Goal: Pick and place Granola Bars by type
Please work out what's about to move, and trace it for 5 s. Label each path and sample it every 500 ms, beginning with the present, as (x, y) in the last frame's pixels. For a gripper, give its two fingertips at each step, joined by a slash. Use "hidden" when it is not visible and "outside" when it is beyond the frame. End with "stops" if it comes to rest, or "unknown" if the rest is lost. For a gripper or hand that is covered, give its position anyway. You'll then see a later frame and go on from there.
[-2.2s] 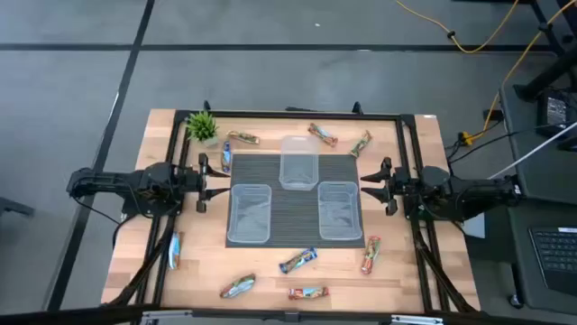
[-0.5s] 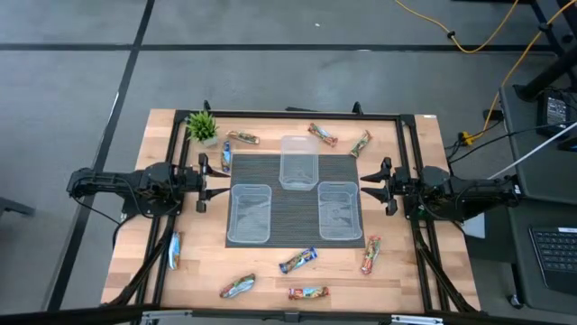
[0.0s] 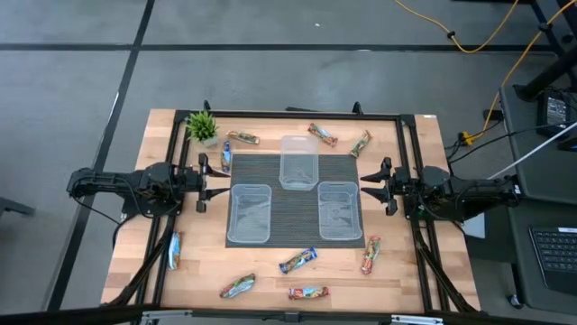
red granola bar: (371, 255) (371, 255) (371, 255) (371, 255) (371, 255) (371, 255) (371, 255) (371, 255) (371, 255) (375, 253) (377, 201)
robot's left gripper: (231, 178)/(230, 189) (226, 165)/(225, 175) (223, 155)/(224, 163) (222, 152)/(224, 159) (222, 152)/(225, 160) (225, 156)/(228, 164) stops
robot's right gripper: (361, 189)/(360, 179) (363, 181)/(363, 173) (368, 175)/(366, 168) (391, 180)/(385, 169) (378, 234)/(374, 223) (372, 254)/(380, 250) (368, 256)/(378, 253) (365, 258)/(383, 255) (369, 257)/(379, 256) (377, 260)/(380, 259) (371, 205)/(373, 204)

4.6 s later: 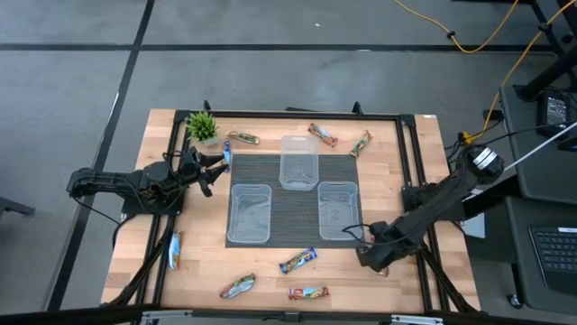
red granola bar: (376, 253) (377, 188) (365, 187) (354, 186) (341, 199) (329, 210) (325, 211) stops
robot's left gripper: (225, 157)/(228, 165) (225, 157)/(228, 164) (224, 156)/(228, 163) (223, 154)/(227, 161) (223, 154)/(227, 161) (223, 154)/(227, 161) (223, 154)/(227, 161) (221, 150)/(225, 157) stops
robot's right gripper: (381, 260)/(382, 260) (372, 187)/(373, 187) (370, 167)/(371, 166) (354, 171)/(355, 170) (338, 206)/(339, 205) (338, 209)/(345, 203) (361, 168)/(367, 156) (362, 114)/(371, 105) (337, 124)/(344, 112) (325, 136)/(333, 122) (322, 143)/(330, 129)

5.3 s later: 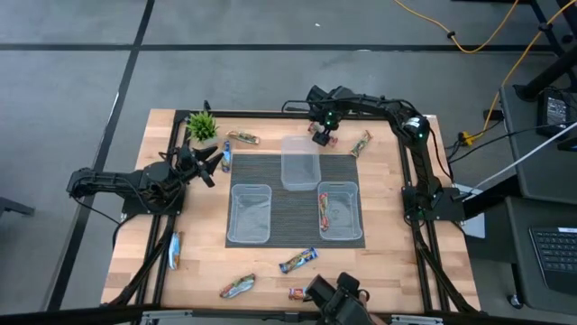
red granola bar: (323, 135) (323, 135) (327, 130) (346, 113) (375, 102) (376, 128) (357, 173) (342, 209) (341, 212) stops
robot's right gripper: (322, 142)/(330, 129) (325, 141)/(331, 133) (332, 140)/(333, 139) (347, 113)/(347, 113) (385, 105)/(386, 104) (366, 161)/(366, 160) (355, 187)/(356, 185) (343, 215)/(344, 213) (341, 217)/(348, 212) (333, 204)/(341, 195) (324, 229)/(323, 215)

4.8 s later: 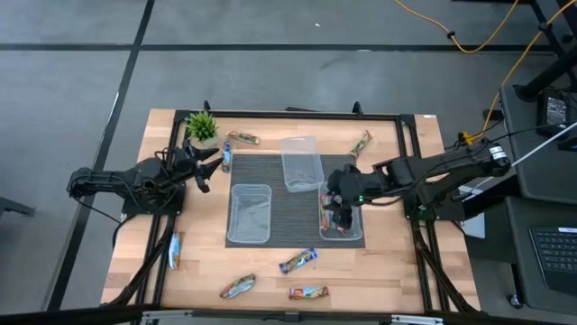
red granola bar: (308, 292) (308, 292) (308, 292) (308, 292) hidden hidden hidden (358, 172) (350, 186) (338, 209) (337, 213)
robot's left gripper: (220, 150)/(224, 158) (224, 158)/(227, 167) (226, 164)/(228, 173) (226, 164)/(228, 173) (227, 166)/(228, 174) (227, 169)/(228, 177) (227, 168)/(228, 176) (227, 168)/(228, 177) (228, 171)/(229, 180) stops
robot's right gripper: (324, 208)/(327, 196) (323, 275)/(317, 258) (326, 298)/(320, 280) (319, 308)/(314, 287) (308, 303)/(306, 281) (315, 281)/(315, 280) (350, 247)/(350, 245) (365, 191)/(366, 189) (349, 187)/(351, 186) (337, 204)/(339, 203) (336, 205)/(340, 202)

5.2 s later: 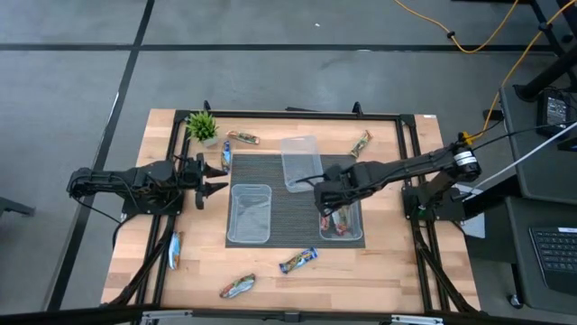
light blue and red granola bar: (238, 286) (238, 286) (238, 286) (238, 286) (238, 286) (238, 285) (238, 283) (239, 270) (251, 219) (285, 165) (303, 152)
robot's left gripper: (228, 175)/(229, 184) (216, 173)/(213, 183) (232, 195)/(225, 206) (238, 274)/(236, 286) (233, 285)/(237, 300) (235, 277)/(240, 290) (234, 277)/(235, 279) (243, 278)/(244, 278) (248, 217)/(248, 218) (288, 165)/(288, 166) (315, 152)/(315, 152)
robot's right gripper: (333, 201)/(342, 195) (322, 188)/(331, 177) (324, 177)/(331, 166) (326, 175)/(330, 162) (320, 178)/(324, 165) (321, 178)/(324, 165) (321, 178)/(324, 165) (321, 178)/(325, 165) (336, 165)/(342, 151) (337, 150)/(344, 137) (321, 141)/(325, 128)

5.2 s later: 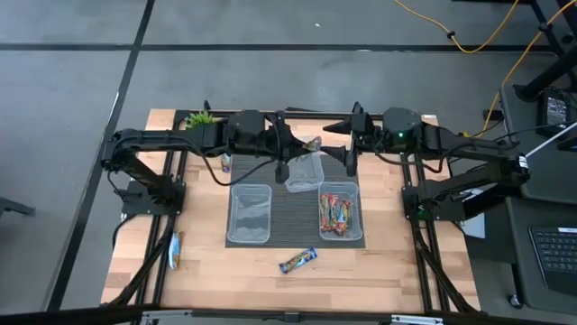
light blue and red granola bar: (310, 146) (310, 142) (311, 138) (316, 136) (340, 142) (365, 148) (360, 166) (347, 187) (335, 208) stops
robot's left gripper: (311, 148)/(311, 148) (309, 137)/(309, 137) (312, 138)/(312, 138) (312, 139)/(312, 140) (309, 153)/(308, 162) (291, 135)/(290, 147) (289, 131)/(290, 143) (289, 133)/(289, 145) (287, 135)/(288, 147) (273, 121)/(276, 132) (248, 114)/(252, 123)
robot's right gripper: (320, 147)/(323, 129) (316, 143)/(319, 123) (306, 144)/(308, 124) (305, 136)/(305, 134) (325, 128)/(325, 127) (366, 136)/(367, 135) (345, 183)/(346, 182) (338, 202)/(340, 198) (336, 204)/(341, 193) (329, 174)/(334, 161) (338, 158)/(341, 142)

